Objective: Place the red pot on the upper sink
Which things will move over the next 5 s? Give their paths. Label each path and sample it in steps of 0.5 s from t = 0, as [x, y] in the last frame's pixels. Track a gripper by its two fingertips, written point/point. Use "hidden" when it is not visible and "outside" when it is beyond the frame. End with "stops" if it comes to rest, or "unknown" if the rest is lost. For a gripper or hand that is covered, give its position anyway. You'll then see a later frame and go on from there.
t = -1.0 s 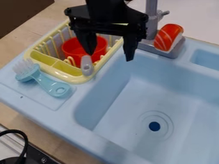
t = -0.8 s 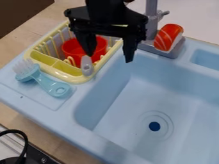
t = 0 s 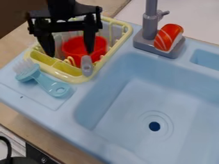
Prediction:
red pot with grey handle: [85, 52] [85, 52] [85, 52] [85, 53] [84, 53] [83, 53] [81, 53] [78, 41] [70, 42] [85, 58] [110, 77]
black robot gripper: [52, 56]/[90, 53] [56, 58]/[93, 54] [53, 53]/[89, 50] [57, 58]/[92, 55] [60, 60]/[91, 59] [73, 64]/[92, 64] [74, 65]/[90, 65] [68, 54]/[84, 55] [60, 57]/[74, 59] [73, 74]/[88, 78] [95, 97]/[110, 103]

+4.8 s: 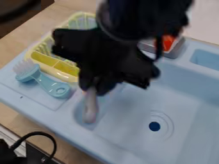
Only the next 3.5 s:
red pot with grey handle: [98, 72] [123, 83] [132, 88] [141, 94] [154, 102] [159, 106] stops
black robot gripper: [84, 90]/[100, 95] [108, 104]/[124, 111] [124, 106]/[141, 112] [136, 109]/[157, 114] [132, 113]/[168, 118] [120, 111]/[165, 115] [89, 100]/[135, 101] [65, 89]/[109, 87]

